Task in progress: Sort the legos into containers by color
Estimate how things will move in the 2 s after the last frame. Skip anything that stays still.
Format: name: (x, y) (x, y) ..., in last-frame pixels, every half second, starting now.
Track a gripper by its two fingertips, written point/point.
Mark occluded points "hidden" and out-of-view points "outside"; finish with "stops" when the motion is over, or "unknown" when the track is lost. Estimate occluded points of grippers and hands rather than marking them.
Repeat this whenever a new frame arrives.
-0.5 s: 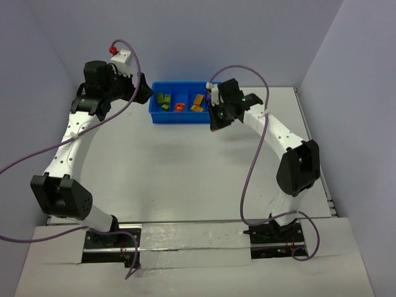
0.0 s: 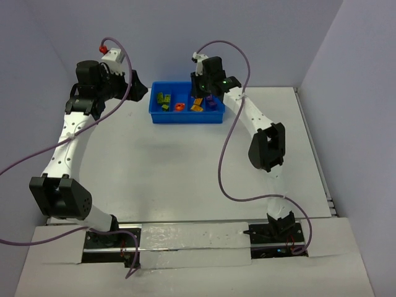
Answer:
robot's left gripper: (129, 85)/(147, 89) (126, 85)/(144, 88) (126, 87)/(144, 89) (125, 83)/(143, 85) (124, 102)/(142, 103)
robot's right gripper: (191, 94)/(193, 94) (173, 87)/(175, 86) (171, 94)/(177, 93) (167, 95)/(183, 92) (219, 82)/(239, 78)

